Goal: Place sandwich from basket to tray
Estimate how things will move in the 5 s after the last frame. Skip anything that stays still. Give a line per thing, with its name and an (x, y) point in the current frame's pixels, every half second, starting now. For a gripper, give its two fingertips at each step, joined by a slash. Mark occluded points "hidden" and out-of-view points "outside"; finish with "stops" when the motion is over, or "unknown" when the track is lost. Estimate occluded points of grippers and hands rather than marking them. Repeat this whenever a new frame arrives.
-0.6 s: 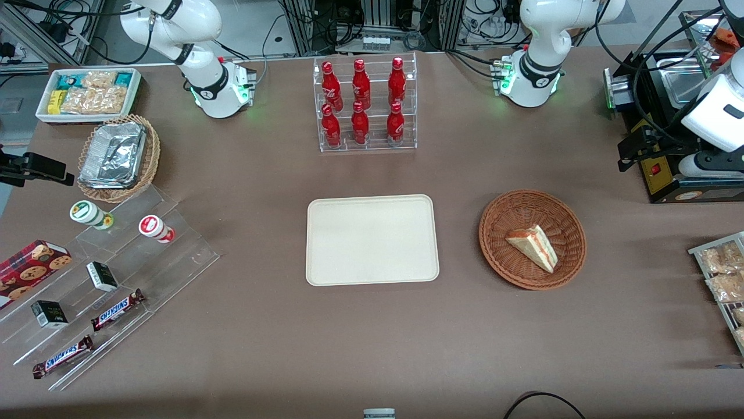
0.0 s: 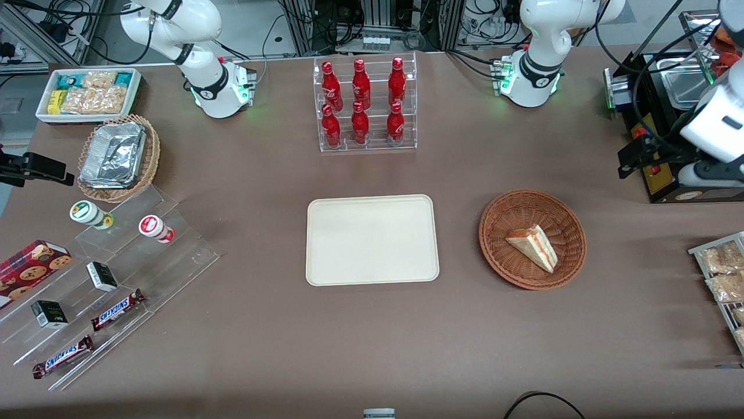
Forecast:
triangular sandwich: (534, 247) (534, 247) (534, 247) (534, 247) (534, 247) (536, 248) (499, 244) (442, 239) (384, 233) (372, 231) (373, 232)
gripper: (621, 176)/(670, 176) (585, 215)/(626, 211) (543, 228)/(573, 214) (529, 237)/(553, 218) (522, 243)/(543, 225) (529, 243)/(537, 236) (525, 220)/(530, 217) (444, 209)/(450, 208) (380, 214)/(385, 213) (369, 213)/(374, 213) (372, 217)/(377, 217)

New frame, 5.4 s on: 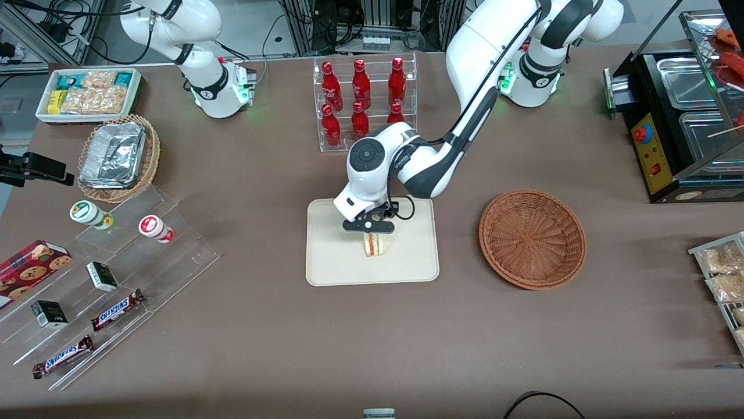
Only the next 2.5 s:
gripper: (365, 218)/(381, 219) (382, 207)/(419, 204) (461, 208)/(503, 201) (541, 188)/(587, 185) (593, 177)/(641, 178) (597, 173)/(646, 175)

